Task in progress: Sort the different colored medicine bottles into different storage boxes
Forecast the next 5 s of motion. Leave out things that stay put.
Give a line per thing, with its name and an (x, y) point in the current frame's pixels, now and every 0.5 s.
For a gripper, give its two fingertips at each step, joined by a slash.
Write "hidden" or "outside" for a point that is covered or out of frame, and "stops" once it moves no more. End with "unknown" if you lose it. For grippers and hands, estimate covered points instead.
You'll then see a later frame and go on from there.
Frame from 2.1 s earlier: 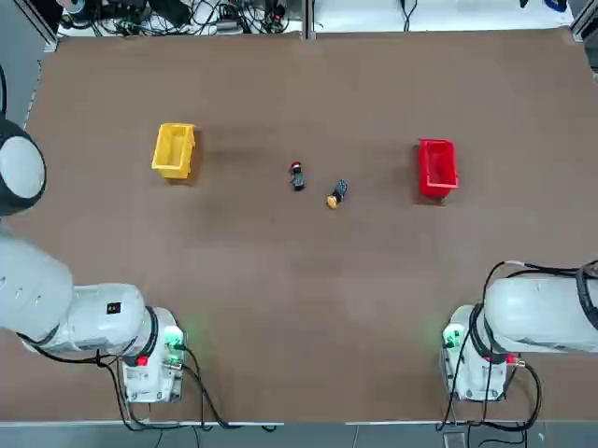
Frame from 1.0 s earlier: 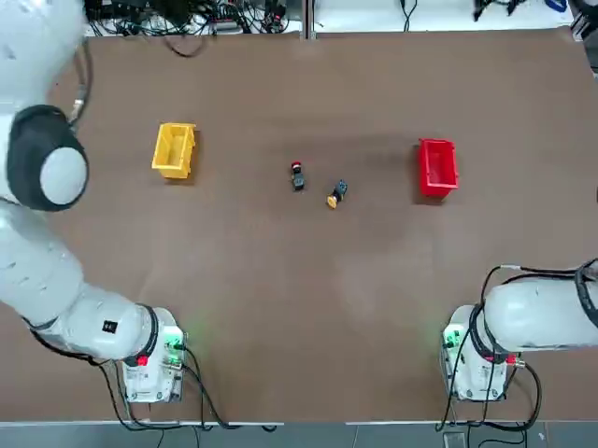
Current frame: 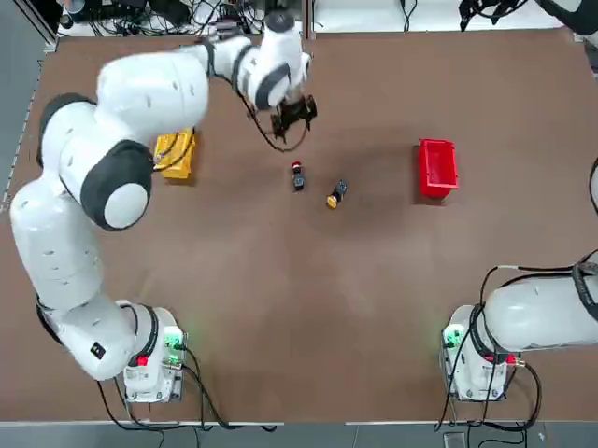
small dark bottle with yellow cap: (337, 194) (337, 194) (337, 194) (337, 194) (338, 194) (338, 194) (340, 196) (339, 192) (315, 150) (261, 117) (195, 105)
left gripper: (284, 143)/(309, 131) (296, 175)/(318, 164) (315, 181)/(338, 172) (328, 188)/(348, 183) (330, 188)/(348, 188) (332, 189)/(349, 193) (334, 192)/(349, 197) (333, 190)/(345, 194) (308, 149)/(321, 152) (253, 117)/(268, 120) (188, 105)/(204, 108)
right gripper: (462, 31)/(494, 24) (465, 31)/(497, 25) (465, 32)/(497, 28) (464, 35)/(496, 30) (465, 36)/(496, 30) (465, 36)/(496, 31) (466, 37)/(497, 32) (460, 41)/(491, 34) (429, 51)/(457, 43) (387, 72)/(409, 63) (346, 97)/(361, 87)

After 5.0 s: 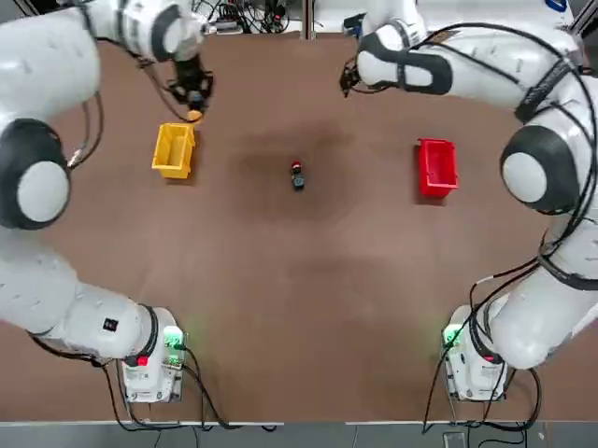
small dark bottle with yellow cap: (195, 105) (158, 130) (163, 145) (171, 150) stops
small dark bottle with red cap: (297, 176) (297, 176) (297, 176) (297, 176) hidden hidden hidden (418, 105) (444, 129) (449, 136) (435, 175)
left gripper: (188, 105)/(204, 108) (151, 130)/(165, 133) (158, 144)/(171, 147) (159, 146)/(177, 148) (144, 124)/(168, 120) (122, 86)/(151, 83) (106, 60)/(138, 57) (96, 34)/(127, 33) stops
right gripper: (346, 97)/(361, 87) (306, 141)/(316, 133) (290, 167)/(306, 163) (288, 182)/(304, 179) (290, 187)/(303, 184) (291, 181)/(303, 179) (340, 151)/(351, 149) (415, 115)/(425, 113) (439, 140)/(450, 138) (445, 147)/(455, 145) (439, 147)/(455, 140)

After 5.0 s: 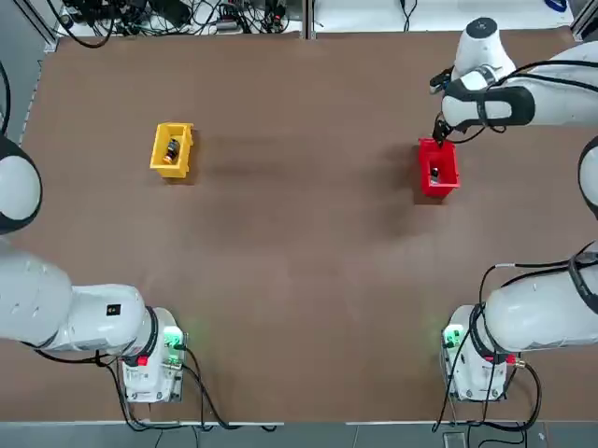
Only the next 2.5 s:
right gripper: (439, 147)/(455, 140) (443, 91)/(470, 80) (478, 39)/(511, 35) (505, 8)/(542, 9) stops

